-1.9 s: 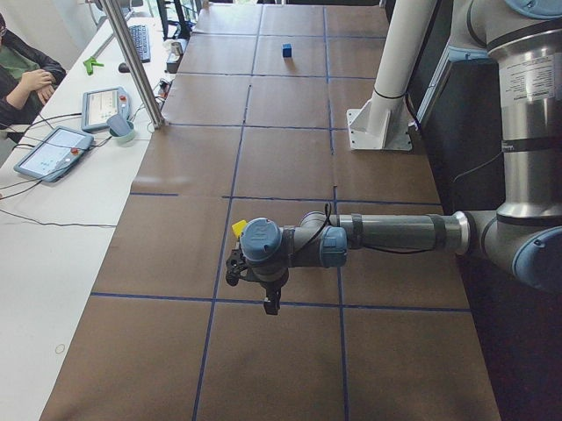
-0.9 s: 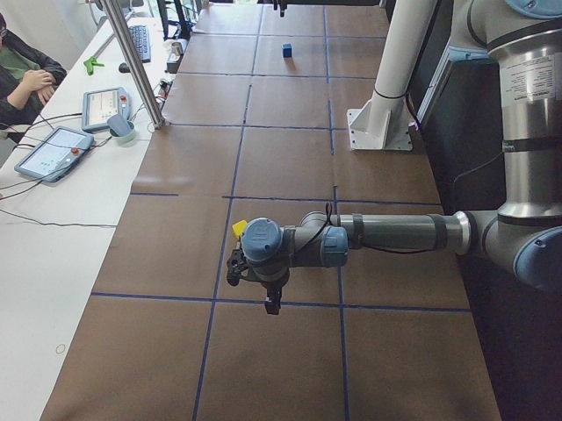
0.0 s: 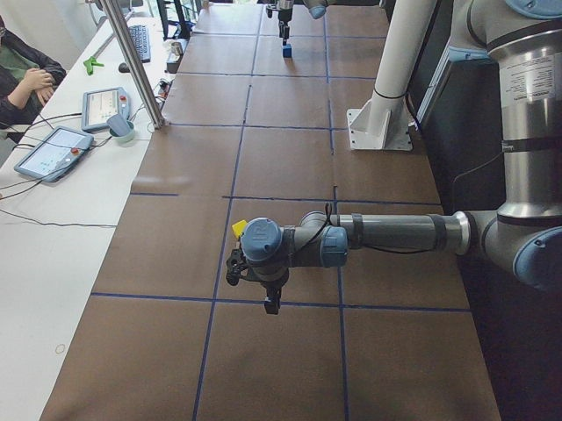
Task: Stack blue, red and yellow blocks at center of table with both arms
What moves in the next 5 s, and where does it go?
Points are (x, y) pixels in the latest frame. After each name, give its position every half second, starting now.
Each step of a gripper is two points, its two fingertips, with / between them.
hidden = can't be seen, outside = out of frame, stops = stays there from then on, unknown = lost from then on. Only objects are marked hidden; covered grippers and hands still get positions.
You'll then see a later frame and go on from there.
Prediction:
blue block: (287, 51) (287, 51) (286, 50) (279, 59) (272, 79) (277, 112) (279, 119) (279, 124) stops
robot's left gripper: (277, 306)/(281, 275) (277, 306)/(281, 275) (277, 307)/(282, 275) (277, 306)/(281, 275) (276, 305)/(281, 274) (276, 305)/(281, 274) (276, 306)/(281, 274) (276, 306)/(281, 274) (274, 305)/(279, 274) (263, 296)/(269, 265) (249, 286)/(258, 257)
robot's right gripper: (286, 48)/(283, 40) (290, 55)/(287, 47) (291, 57)/(288, 52) (282, 59)/(281, 55) (275, 86)/(275, 81) (280, 120)/(281, 113) (283, 130)/(284, 123) (281, 130)/(283, 118) (264, 101)/(266, 90) (254, 54)/(251, 45) (273, 16)/(266, 9)

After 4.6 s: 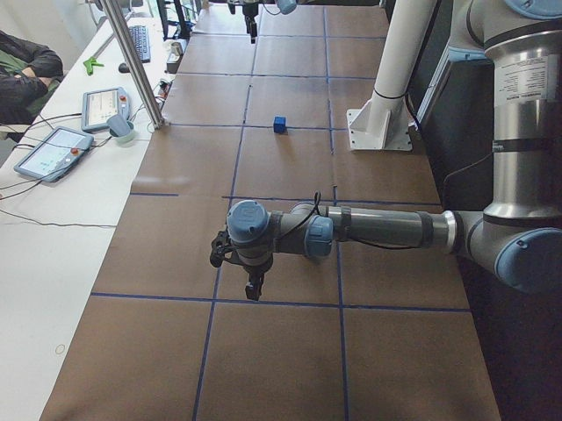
red block: hidden hidden hidden (305, 246) (305, 246) (305, 246) (305, 246) (305, 246) (300, 223) (293, 193) (283, 151)
robot's left gripper: (259, 293)/(266, 263) (247, 285)/(257, 256) (242, 267)/(256, 241) (264, 256)/(283, 237) (284, 251)/(303, 235) (297, 249)/(316, 233) (296, 249)/(314, 233) (298, 252)/(314, 237) (302, 242)/(310, 232) (291, 203)/(295, 191) (286, 148)/(288, 138)
robot's right gripper: (255, 46)/(251, 37) (278, 11)/(272, 5) (298, 3)/outside stops

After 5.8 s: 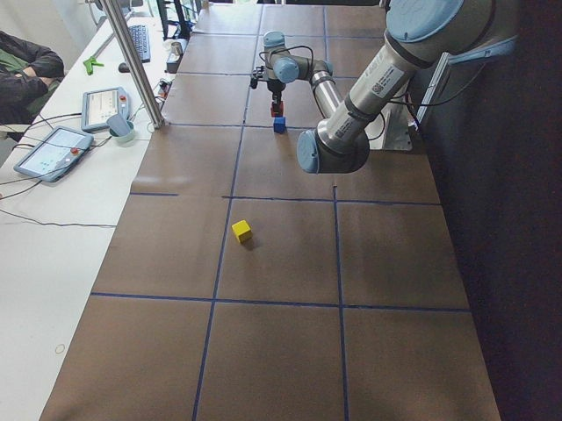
robot's left gripper: (278, 117)/(279, 109) (282, 120)/(283, 113) (283, 121)/(284, 114) (281, 122)/(283, 114) (280, 122)/(282, 115) (280, 123)/(282, 115) (274, 117)/(277, 105) (259, 124)/(265, 109) (235, 176)/(249, 161) (229, 215)/(249, 202) (233, 232)/(253, 220)

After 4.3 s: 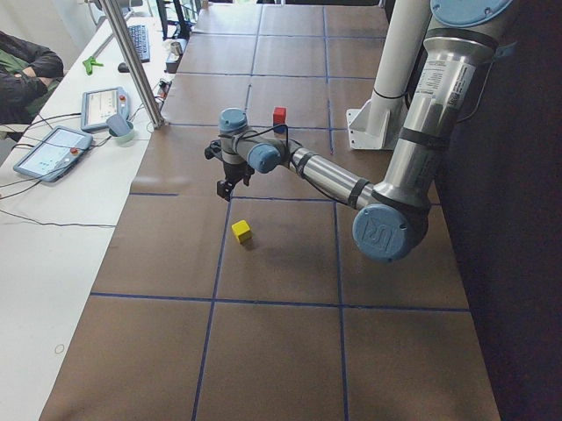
yellow block: (241, 231) (241, 231) (241, 231) (244, 229) (246, 217) (245, 175) (256, 134) (265, 119) (273, 105) stops
robot's left gripper: (229, 201)/(247, 187) (230, 226)/(251, 214) (236, 234)/(256, 221) (240, 238)/(259, 225) (242, 231)/(253, 223) (242, 186)/(248, 175) (259, 138)/(260, 129) (274, 117)/(274, 108) (276, 111)/(276, 103) stops

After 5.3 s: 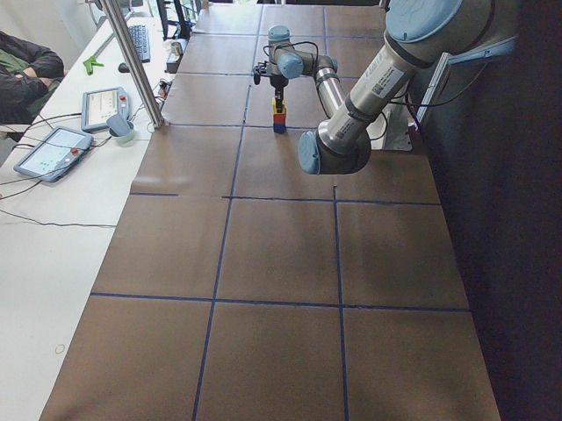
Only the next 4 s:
robot's left gripper: (280, 113)/(280, 105) (280, 110)/(280, 97) (271, 109)/(273, 94) (240, 151)/(248, 134) (221, 229)/(234, 207) (250, 293)/(259, 263) (264, 307)/(271, 276) stops

